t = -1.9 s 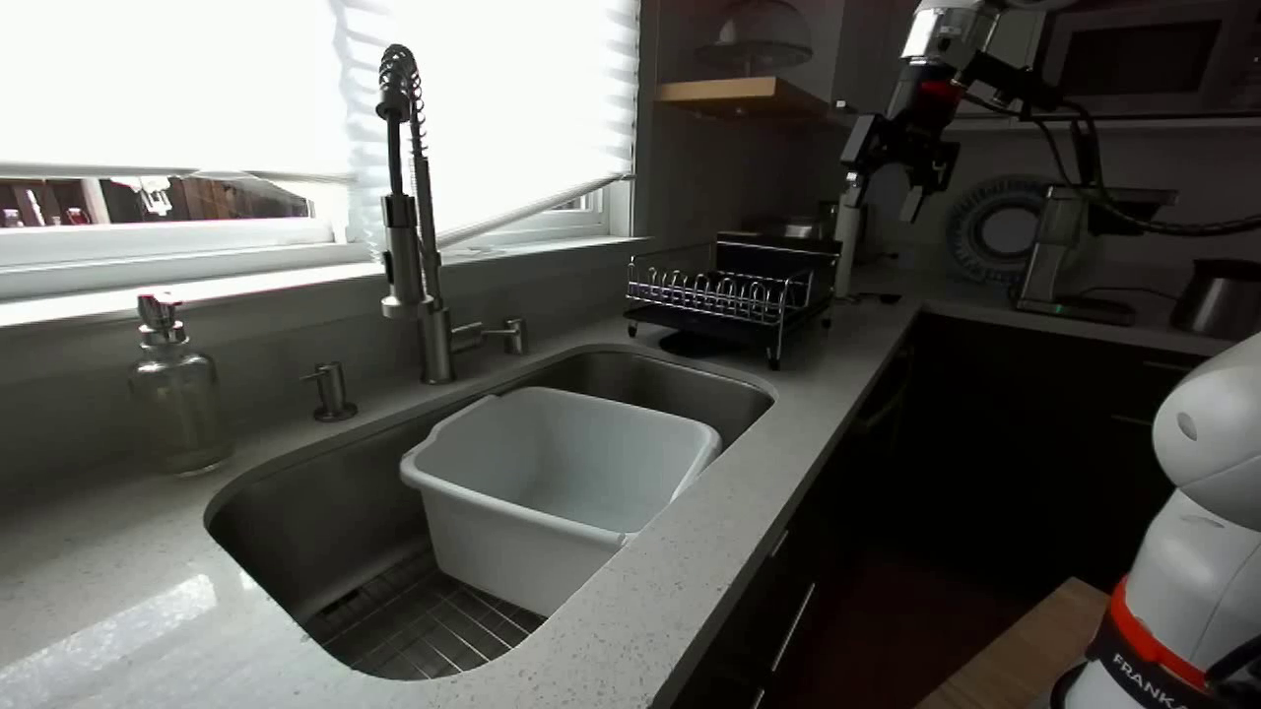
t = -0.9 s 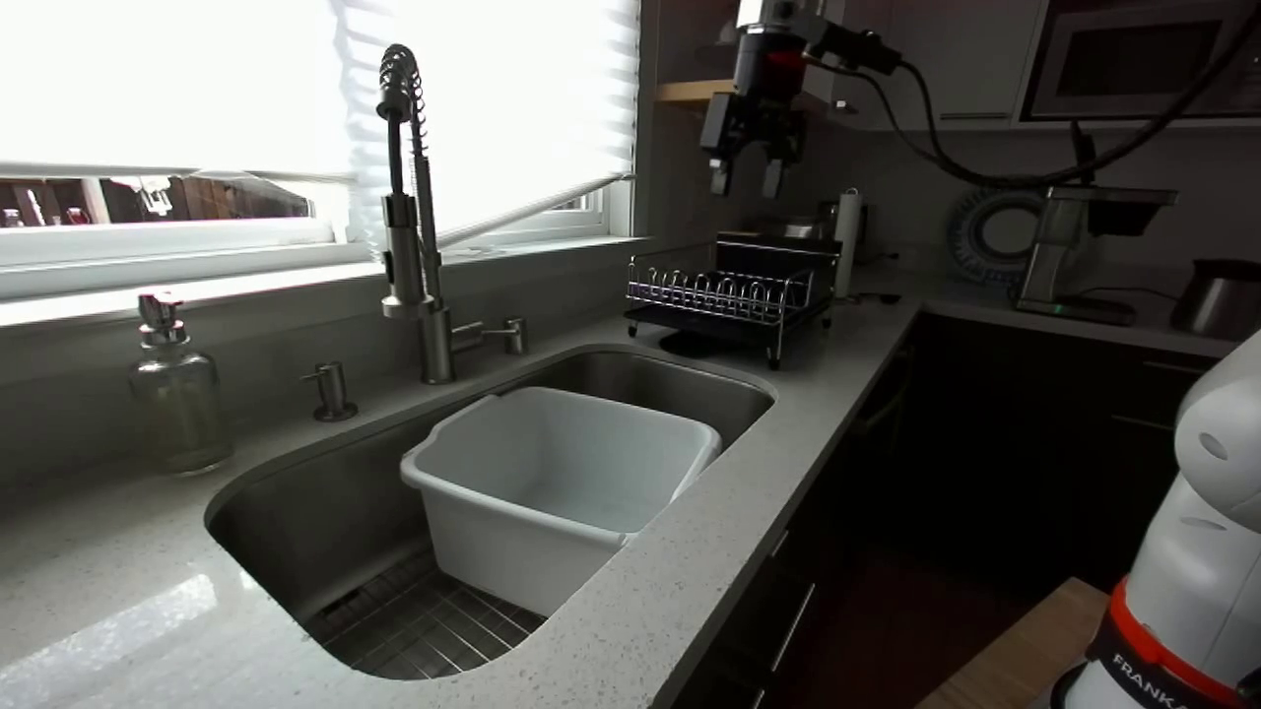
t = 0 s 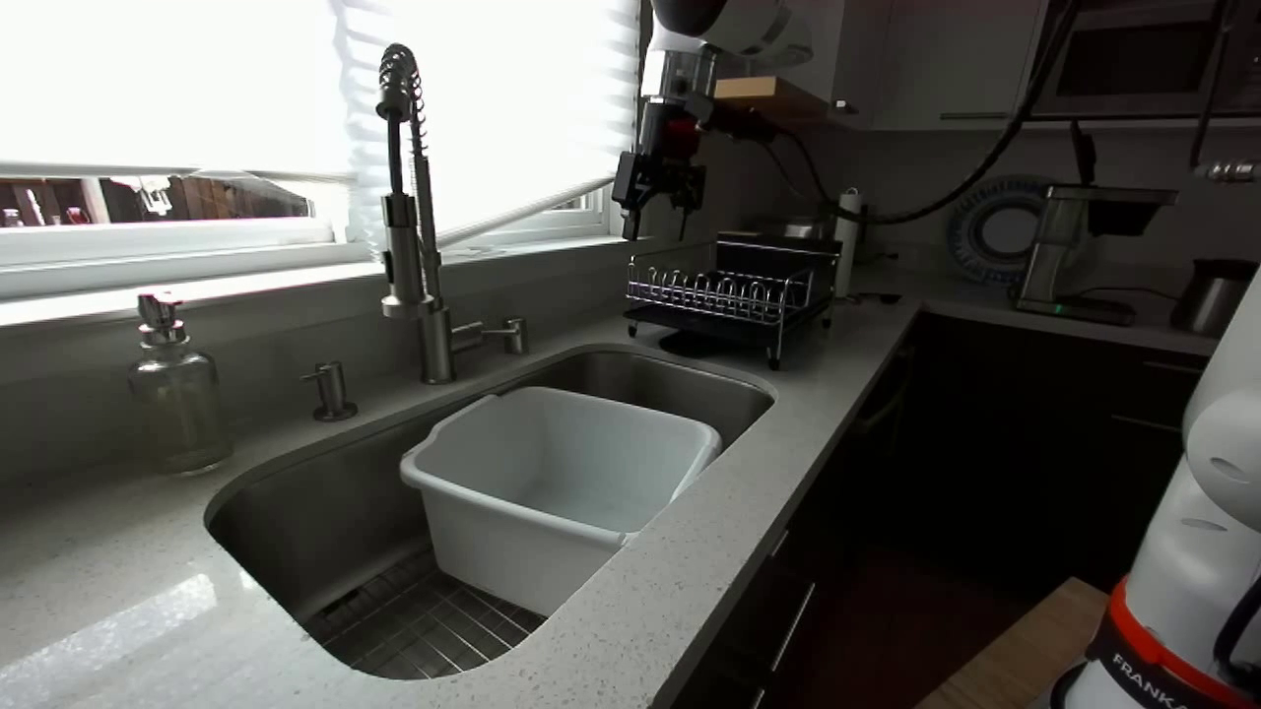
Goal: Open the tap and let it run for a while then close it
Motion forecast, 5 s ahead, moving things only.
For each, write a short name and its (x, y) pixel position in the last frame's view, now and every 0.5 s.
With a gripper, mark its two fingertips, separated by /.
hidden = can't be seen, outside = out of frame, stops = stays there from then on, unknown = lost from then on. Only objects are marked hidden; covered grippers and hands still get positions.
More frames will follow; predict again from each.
gripper: (675, 241)/(633, 242) (663, 247)/(623, 252) (608, 276)/(570, 288) (575, 293)/(537, 305) (551, 314)/(517, 329) (543, 318)/(512, 334) (545, 318)/(515, 335) (548, 316)/(518, 334) (532, 318)/(505, 335) (543, 311)/(516, 322) (552, 284)/(520, 287)

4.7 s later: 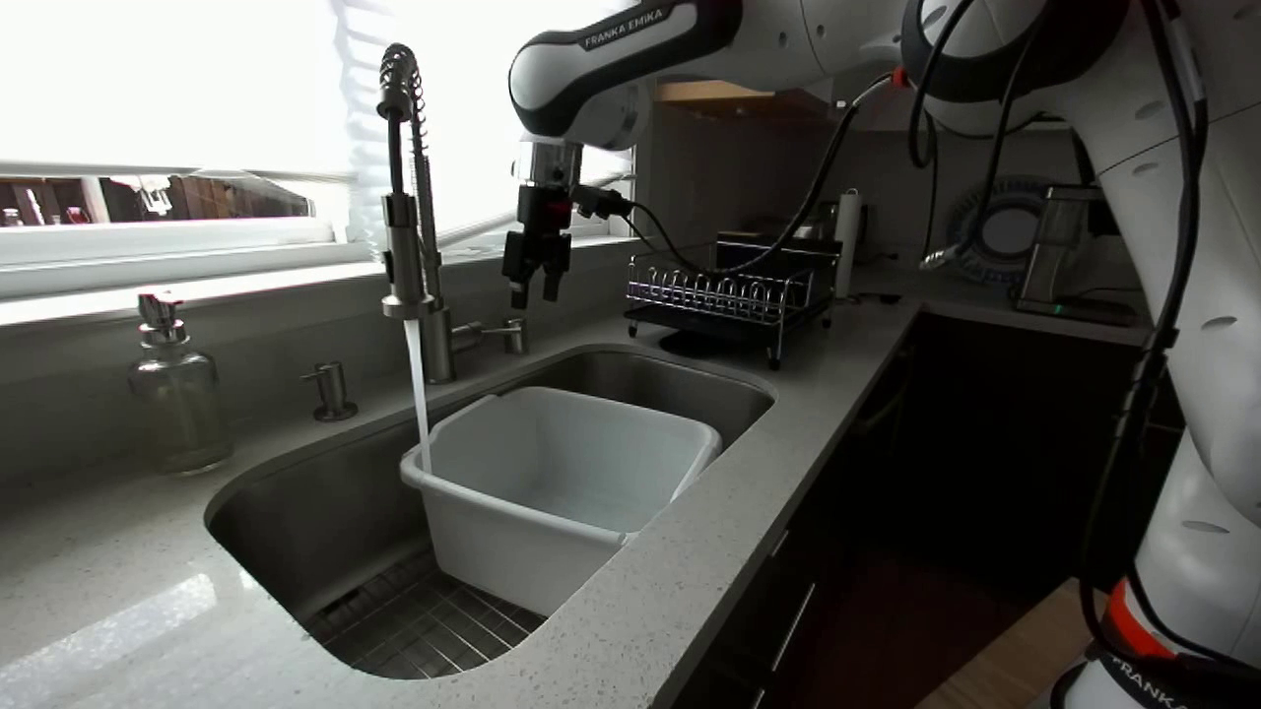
gripper: (550, 301)/(523, 309) (553, 267)/(518, 267) (555, 259)/(519, 260) (560, 268)/(532, 271) (556, 296)/(538, 302) (527, 313)/(508, 318) (514, 327)/(492, 327) (506, 328)/(480, 318) (512, 315)/(486, 308) (519, 327)/(494, 322) (512, 334)/(486, 328)

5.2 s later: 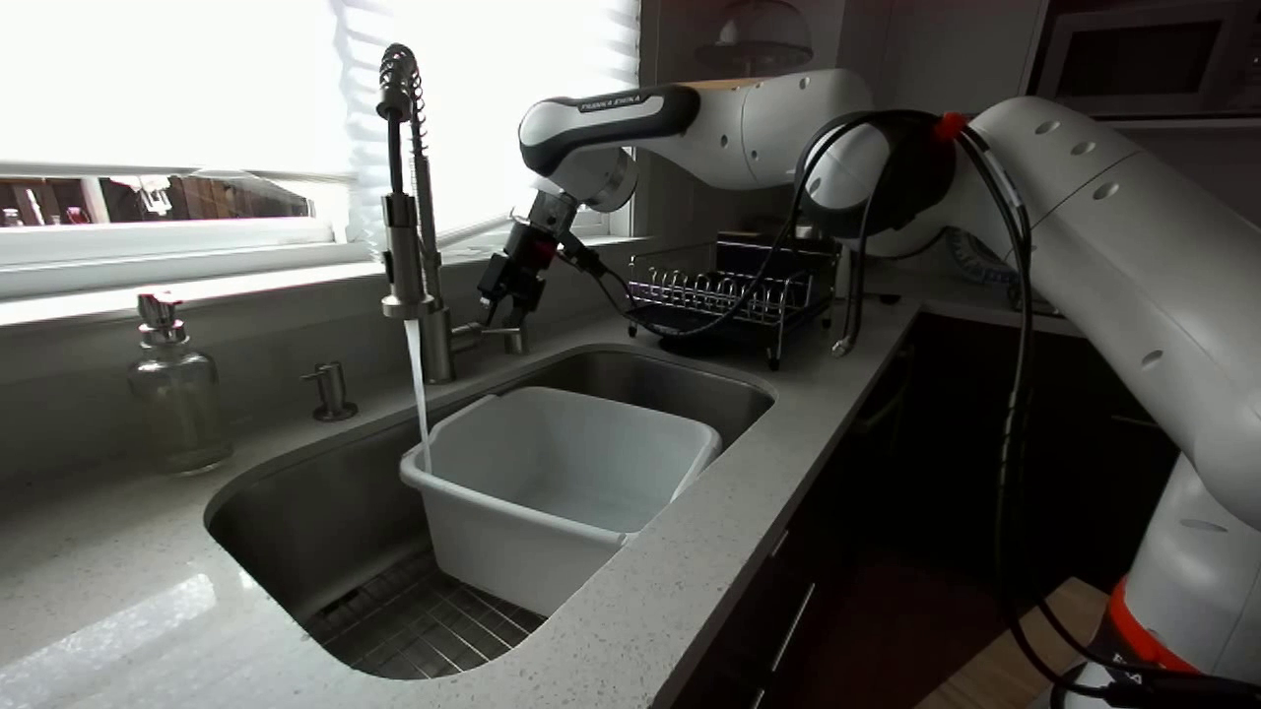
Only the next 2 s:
gripper: (511, 334)/(485, 327) (509, 336)/(483, 327) (510, 326)/(482, 317) (557, 281)/(522, 276) (589, 228)/(555, 225)

